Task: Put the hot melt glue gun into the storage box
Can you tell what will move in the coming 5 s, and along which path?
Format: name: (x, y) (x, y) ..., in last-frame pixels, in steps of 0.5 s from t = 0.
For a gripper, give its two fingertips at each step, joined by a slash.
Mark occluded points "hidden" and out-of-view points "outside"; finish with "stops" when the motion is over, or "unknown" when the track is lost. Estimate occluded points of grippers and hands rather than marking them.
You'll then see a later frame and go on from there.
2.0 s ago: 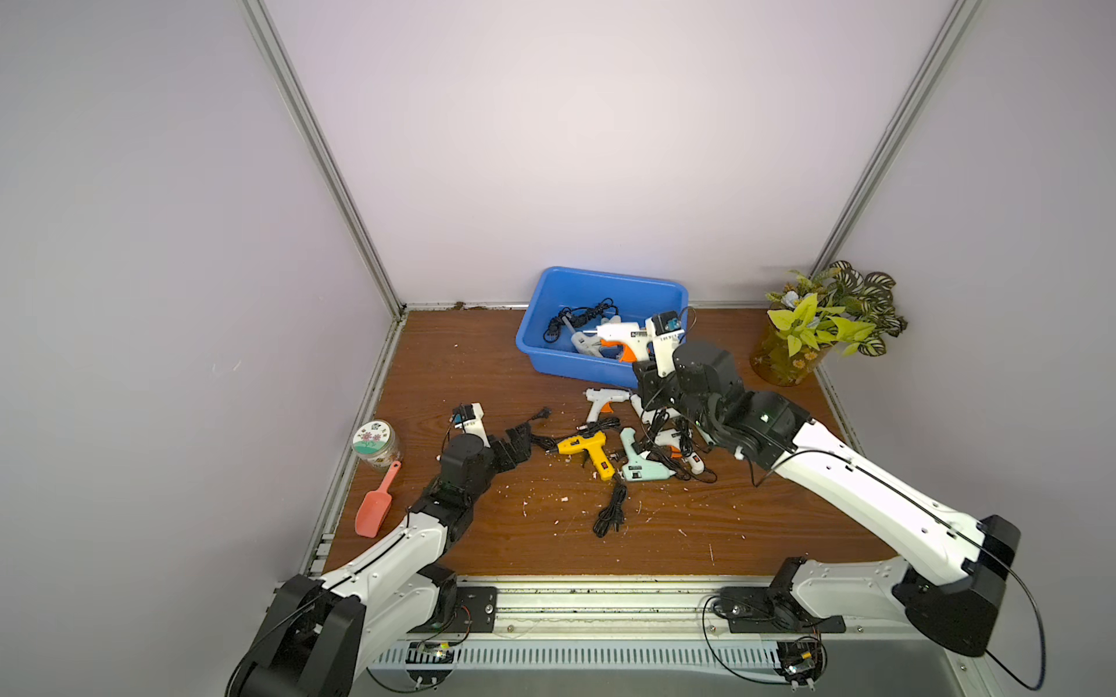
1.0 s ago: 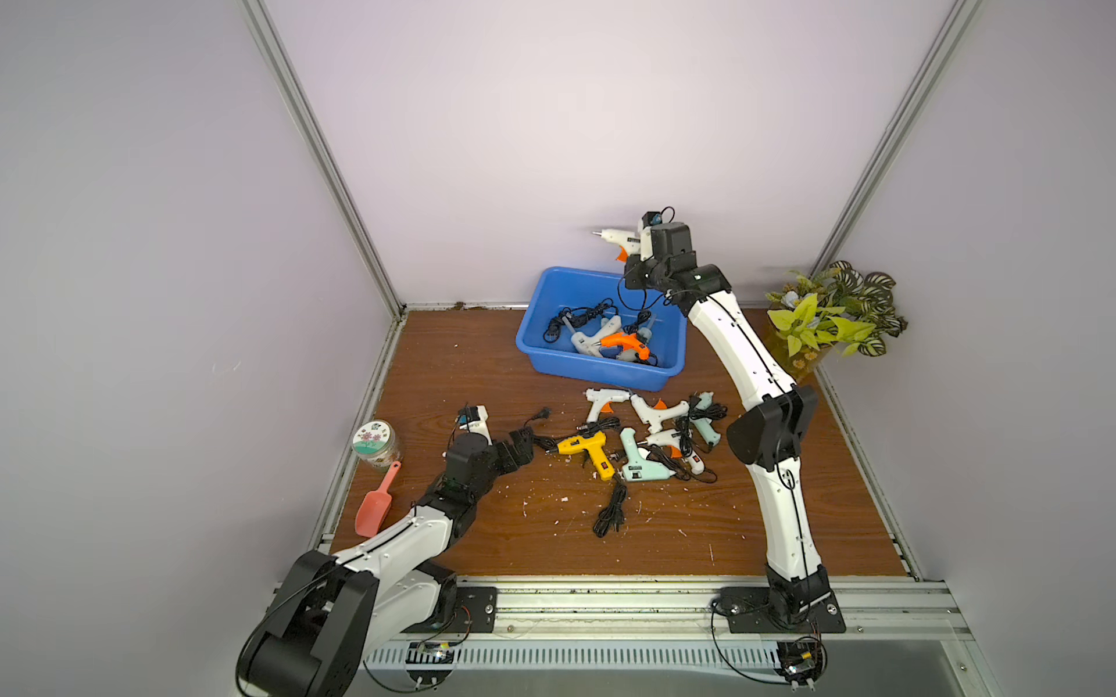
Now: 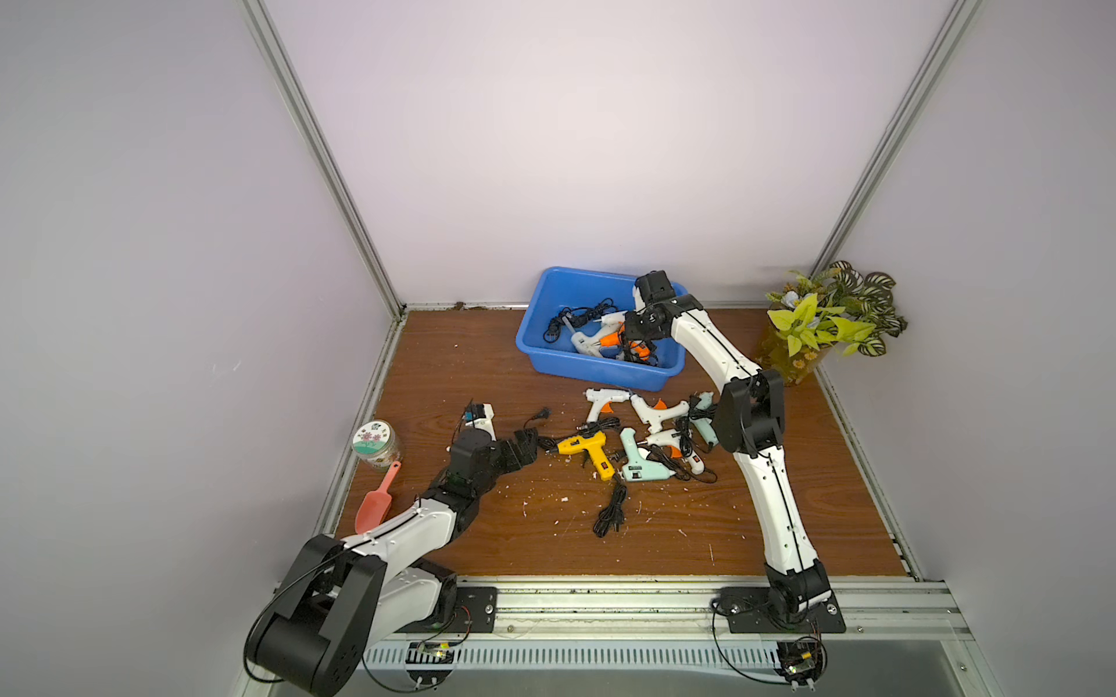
yellow glue gun: (589, 451) (589, 451) (589, 451) (589, 451) (589, 451) (589, 451) (589, 451) (588, 450) (585, 444) (574, 387) (564, 305)
robot's left gripper: (505, 442)/(537, 431) (500, 440)/(533, 429) (496, 438)/(530, 427) (498, 437)/(531, 428) (527, 442)/(561, 443) (560, 428)/(594, 444) (562, 433)/(585, 453) (571, 436)/(584, 452) (561, 451)/(571, 461) (538, 403)/(551, 410) (534, 321)/(550, 322)
robot's right gripper: (628, 328)/(640, 328) (618, 325)/(651, 326) (626, 298)/(666, 297) (652, 391)/(694, 387) (676, 430)/(719, 430) (675, 430)/(717, 431) (677, 428)/(720, 430) (679, 426)/(722, 429) (680, 425)/(723, 428) (682, 416)/(724, 421) (698, 409)/(740, 417)

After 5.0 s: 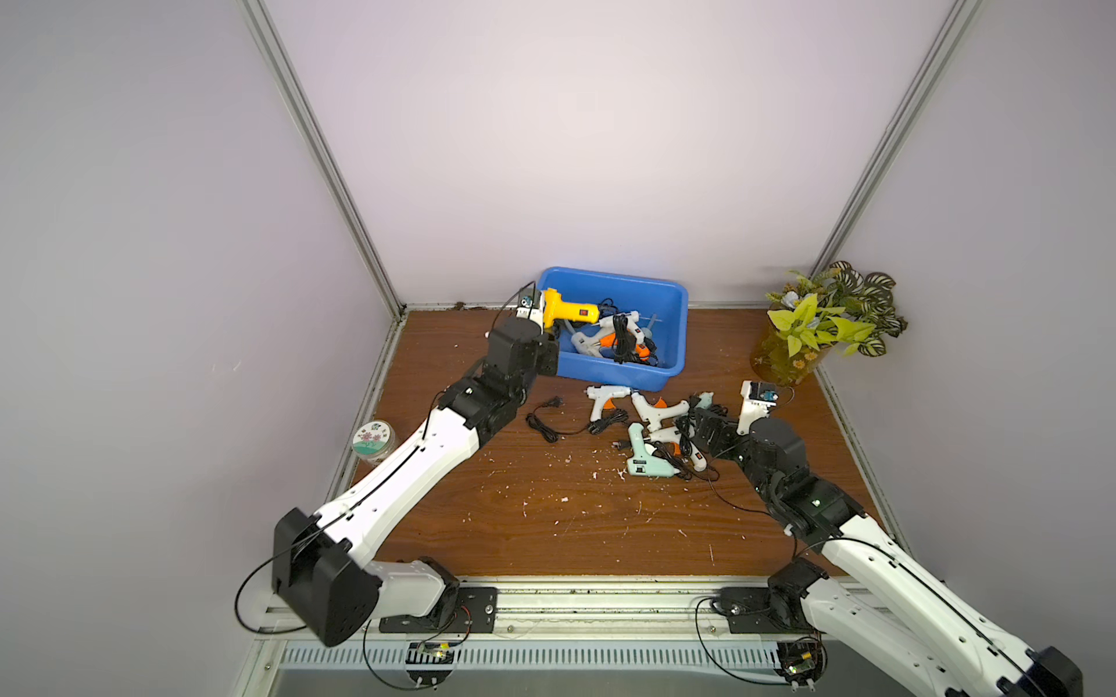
yellow glue gun: (563, 312) (596, 263) (617, 293) (621, 311) (611, 318) (593, 317) (586, 317) stops
robot's left gripper: (534, 327)/(550, 329) (570, 280)/(584, 280) (591, 303)/(604, 305) (605, 317)/(617, 321) (583, 317)/(594, 321) (559, 319)/(590, 328) (533, 303)/(575, 304) (495, 369)/(535, 358) (486, 389)/(524, 376) stops
robot's right gripper: (697, 409)/(738, 417) (701, 408)/(743, 417) (700, 408)/(741, 417) (697, 409)/(738, 419) (692, 410)/(733, 420) (683, 420)/(723, 428) (667, 431)/(696, 432) (637, 441)/(662, 439) (630, 442)/(651, 441) (628, 437)/(644, 436) (630, 437)/(643, 436)

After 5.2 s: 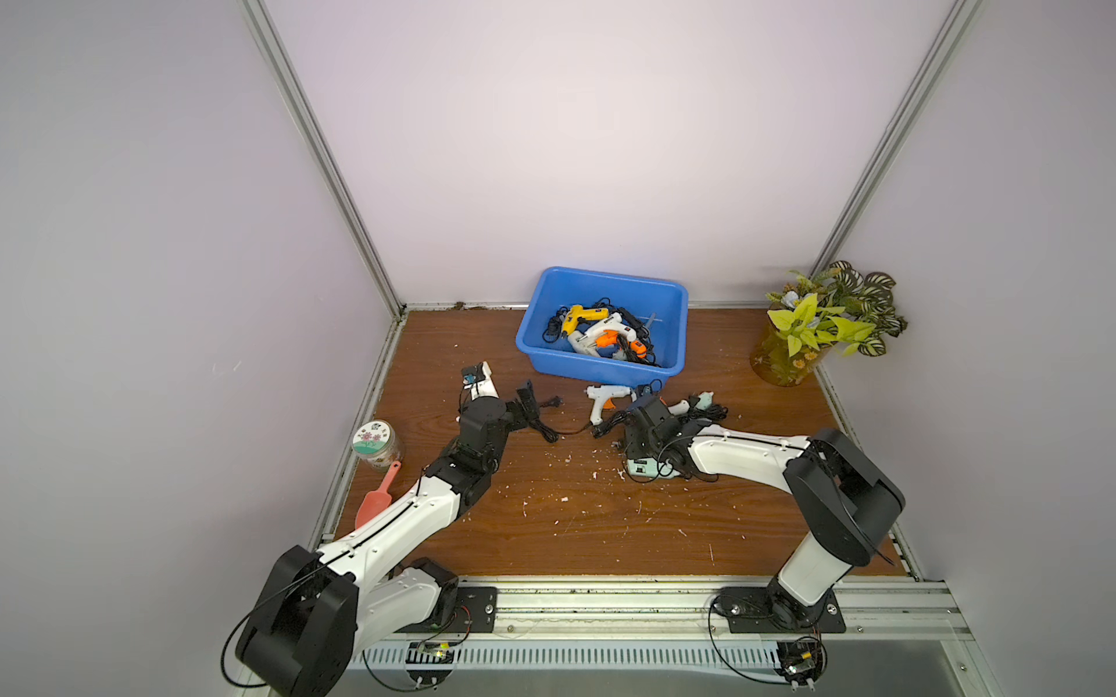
large mint glue gun: (647, 457) (657, 439) (633, 350) (605, 307) (598, 327) (591, 340) stops
robot's left gripper: (491, 393)/(530, 382) (490, 394)/(528, 382) (489, 397)/(528, 385) (493, 397)/(531, 385) (494, 397)/(531, 385) (493, 398)/(530, 386) (489, 404)/(526, 391) (526, 401)/(564, 394) (566, 403)/(602, 402) (586, 410)/(615, 414) (586, 409)/(610, 413)
robot's right gripper: (632, 437)/(643, 436) (639, 415)/(649, 414) (615, 332)/(626, 330) (586, 285)/(596, 284) (574, 324)/(583, 324) (567, 335)/(585, 336) (579, 326)/(607, 325) (641, 378)/(681, 378) (690, 408)/(733, 412) (716, 408)/(761, 420) (729, 410)/(774, 425)

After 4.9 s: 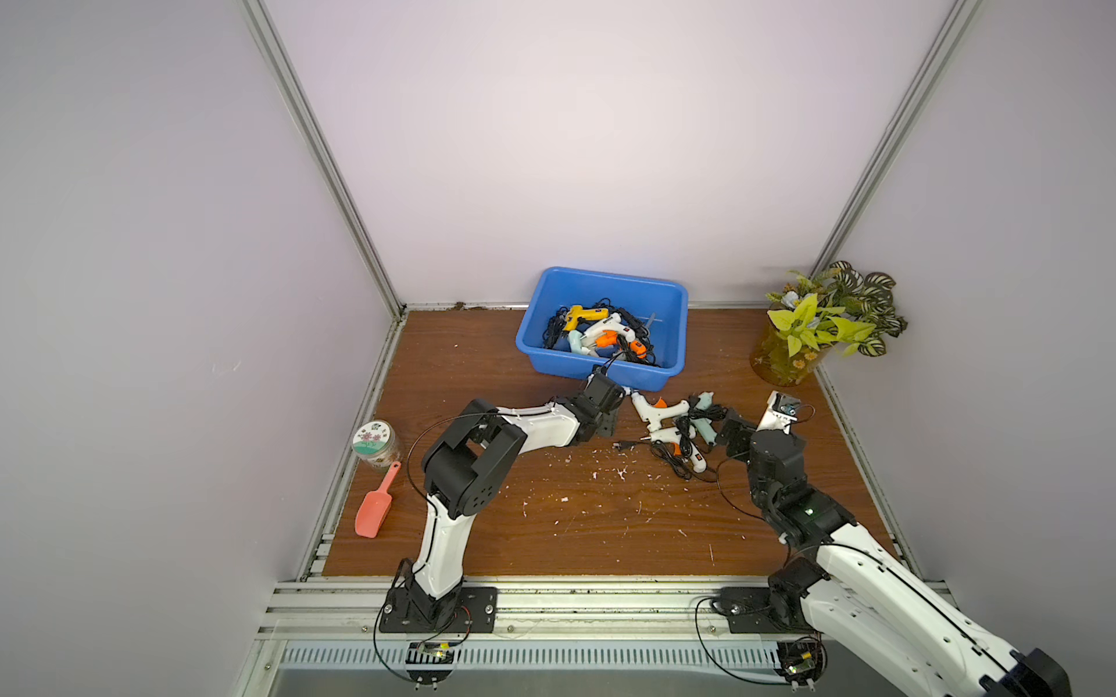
white glue gun with orange trigger: (605, 399) (604, 399) (590, 396) (576, 365) (582, 265) (610, 220) (643, 228) (650, 282) (645, 314) stops
robot's left gripper: (586, 411)/(611, 415) (594, 408)/(604, 410) (577, 411)/(588, 413) (562, 387)/(574, 388) (564, 301)/(578, 303) (580, 212)/(595, 215) (624, 248)/(635, 253) (630, 290)/(639, 295) (620, 315)/(629, 321) (612, 310)/(631, 323) (593, 296)/(628, 311)
robot's right gripper: (728, 408)/(773, 424) (728, 408)/(773, 424) (729, 407)/(774, 423) (732, 406)/(776, 422) (735, 404)/(779, 421) (737, 409)/(781, 426) (733, 411)/(777, 428) (730, 412)/(774, 428) (730, 413)/(773, 429) (722, 413)/(767, 428) (700, 421)/(743, 431)

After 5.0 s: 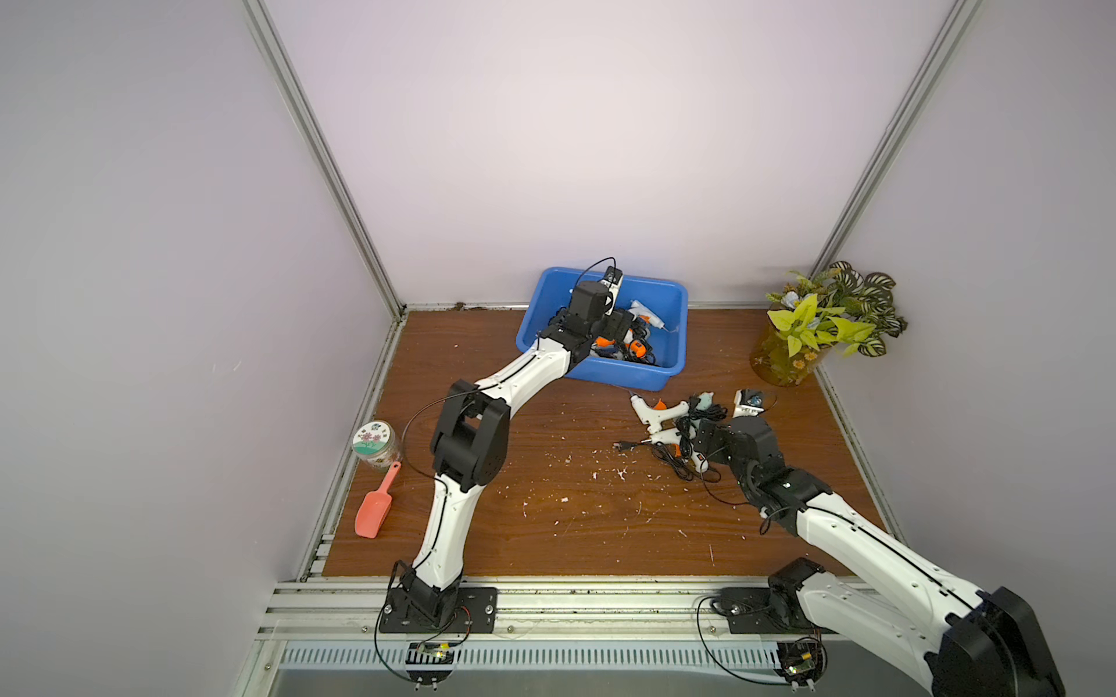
white glue gun with orange trigger: (657, 413) (657, 413) (657, 413) (657, 413) (657, 413) (657, 413) (657, 413) hidden hidden (612, 415) (610, 415)
robot's left gripper: (593, 296)/(628, 311) (552, 327)/(593, 325) (566, 389)/(604, 382) (597, 411)/(632, 406) (616, 412)/(644, 409) (645, 416)/(676, 417) (634, 418)/(659, 421) (604, 429)/(619, 429) (590, 423)/(618, 421) (584, 406)/(612, 401) (579, 405)/(603, 400)

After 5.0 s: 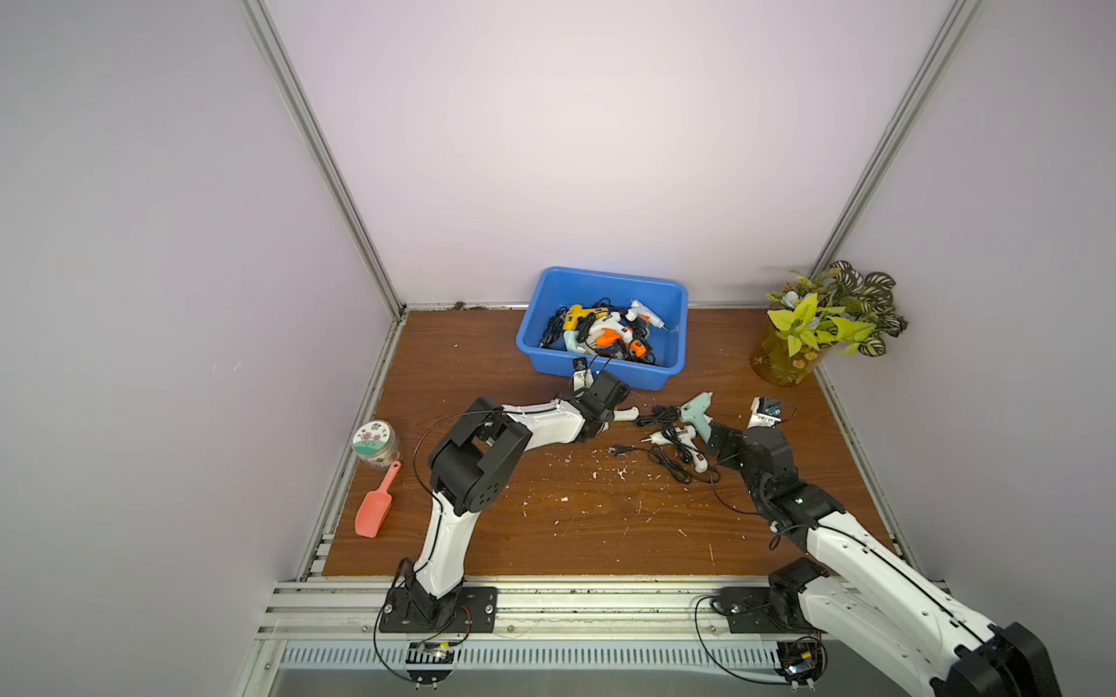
white glue gun with orange trigger: (610, 415) (601, 424) (591, 434) (583, 441) (571, 419) (561, 372) (571, 310) (566, 317) (564, 328) (563, 340) (560, 343)
robot's left gripper: (579, 405)/(603, 400) (585, 409)/(596, 407) (563, 421)/(581, 419) (567, 419)/(578, 418) (546, 396)/(558, 393) (528, 349)/(541, 347) (542, 263)/(556, 262) (547, 284)/(558, 283) (559, 306)/(569, 307) (558, 314)/(569, 315) (546, 304)/(577, 306)
robot's right gripper: (714, 423)/(756, 437) (713, 423)/(756, 436) (714, 422)/(756, 436) (714, 422)/(756, 436) (715, 419)/(756, 434) (715, 416)/(756, 430) (710, 415)/(750, 429) (709, 416)/(748, 429) (705, 420)/(744, 433) (700, 425)/(740, 438) (694, 420)/(728, 430)

